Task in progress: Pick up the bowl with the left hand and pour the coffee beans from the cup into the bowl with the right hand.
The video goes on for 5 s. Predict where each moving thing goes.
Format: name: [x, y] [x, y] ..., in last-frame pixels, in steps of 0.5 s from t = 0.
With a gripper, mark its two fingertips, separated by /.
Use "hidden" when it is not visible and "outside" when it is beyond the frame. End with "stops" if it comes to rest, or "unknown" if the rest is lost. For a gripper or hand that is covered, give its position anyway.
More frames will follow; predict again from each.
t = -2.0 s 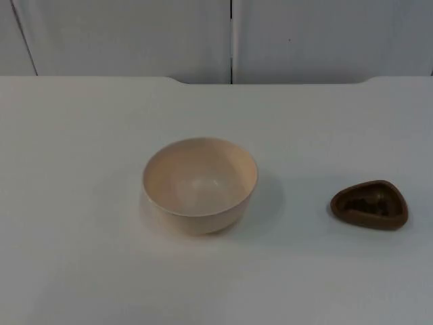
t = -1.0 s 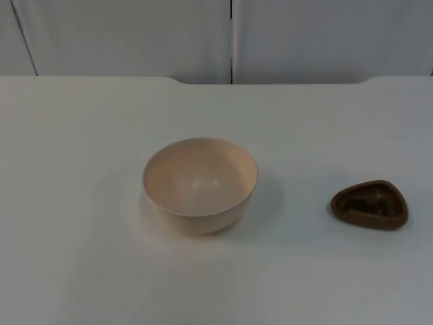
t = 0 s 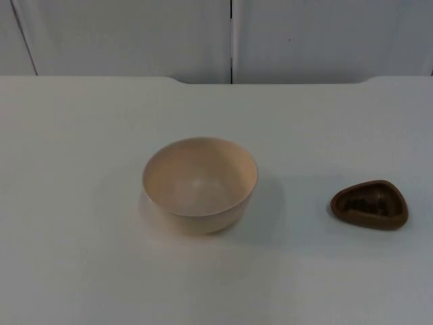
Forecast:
robot's left gripper: outside outside outside/[64, 50] [71, 99]/[136, 94] [91, 126]/[153, 118] [108, 148]/[168, 140] [115, 169]/[174, 164] [116, 181]/[172, 177] [127, 178]/[160, 175] [129, 178]/[158, 176] [135, 178]/[152, 177]

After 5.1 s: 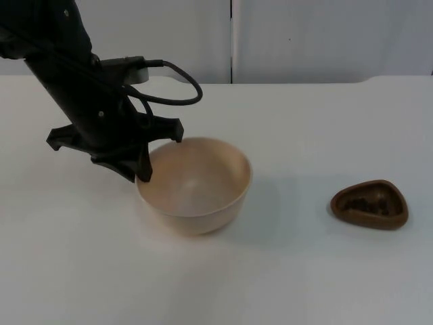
pale pink bowl: [195, 186] [193, 170] [195, 143] [197, 138] [203, 141] stops
robot's left gripper: [139, 178]/[148, 178] [147, 172]/[148, 172] [143, 128]/[144, 128] [140, 135]/[141, 134] [149, 117]/[150, 117] stops

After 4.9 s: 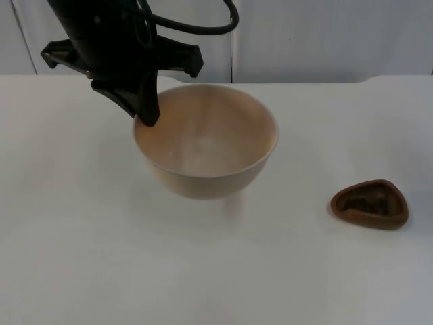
brown wooden cup: [371, 205] [371, 205] [371, 205] [371, 205] [371, 205] [371, 205] [371, 205] [374, 204] [388, 185] [413, 139] [432, 98]
coffee beans: [365, 206] [365, 206] [365, 206] [365, 206] [365, 206] [365, 206] [365, 206] [368, 205] [382, 185] [406, 139] [426, 102]
robot's right gripper: outside [432, 140]/outside [414, 182]/outside [395, 183]/outside [396, 187]/outside [392, 209]/outside [392, 205]/[427, 204] [396, 204]/[416, 203] [403, 200]/[410, 200] outside outside

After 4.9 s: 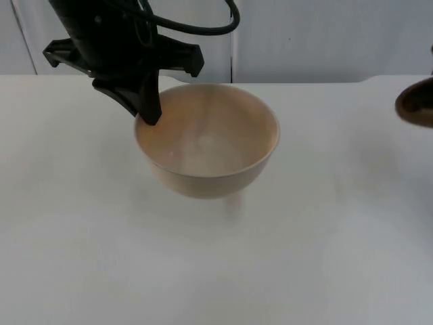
brown wooden cup: [432, 102] [432, 85] [431, 39] [313, 12] [291, 28] [283, 21] [284, 7] [281, 0] [271, 0] [271, 0] [287, 0]
coffee beans: [426, 102] hidden [422, 40] [307, 16] [283, 32] [274, 27] [269, 14] [262, 6] [252, 6] hidden [275, 9]
robot's right gripper: outside outside outside outside [310, 6]/[317, 2] outside outside outside outside outside outside

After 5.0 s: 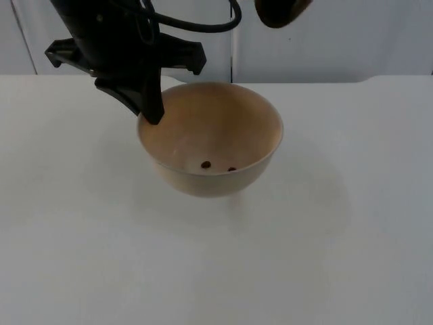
pale pink bowl: [210, 139] [211, 137] [211, 137] [210, 138] [210, 139] [210, 139] [210, 139] [209, 139] [209, 140] [211, 156] [198, 167]
brown wooden cup: [287, 0] [265, 0] [260, 0] [255, 0] [251, 0] [264, 1] [302, 0] [320, 0] [332, 0] [351, 0] [371, 58]
coffee beans: [275, 9] [254, 12] [202, 163] [206, 166] [210, 168] [211, 169] [211, 169] [211, 169] [210, 169] [210, 186] [197, 195]
robot's left gripper: [155, 117]/[156, 117] [156, 116]/[157, 116] [156, 116]/[157, 116] [156, 116]/[157, 116] [156, 116]/[157, 116] [156, 117]/[157, 117] [156, 117]/[157, 117] [155, 118]/[156, 118] [155, 118]/[156, 118] [161, 134]/[162, 134] [151, 148]/[152, 148]
robot's right gripper: outside outside outside outside outside outside outside outside outside outside [393, 50]/[400, 48]

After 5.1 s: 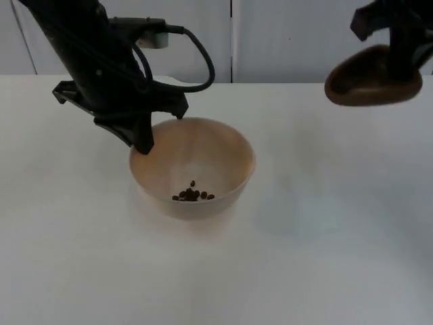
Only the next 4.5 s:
pale pink bowl: [193, 168] [187, 177] [183, 186] stops
brown wooden cup: [375, 77] [384, 129] [369, 169] [359, 199] [355, 198] [354, 197] stops
coffee beans: [192, 195] [187, 203] [185, 212] stops
robot's left gripper: [146, 147]/[147, 147] [141, 161]/[142, 161] [139, 170]/[140, 170] [139, 169]/[140, 169] [139, 169]/[140, 169] [137, 169]/[142, 169] [125, 166]/[155, 170] [125, 159]/[156, 162] [103, 18]/[141, 20] outside
robot's right gripper: [398, 69]/[405, 67] [408, 125]/[415, 124] [392, 166]/[399, 165] [381, 196]/[388, 196] [378, 196]/[385, 196] [377, 194]/[383, 194] [376, 193]/[382, 193] [350, 178]/[398, 178] [401, 17]/outside outside

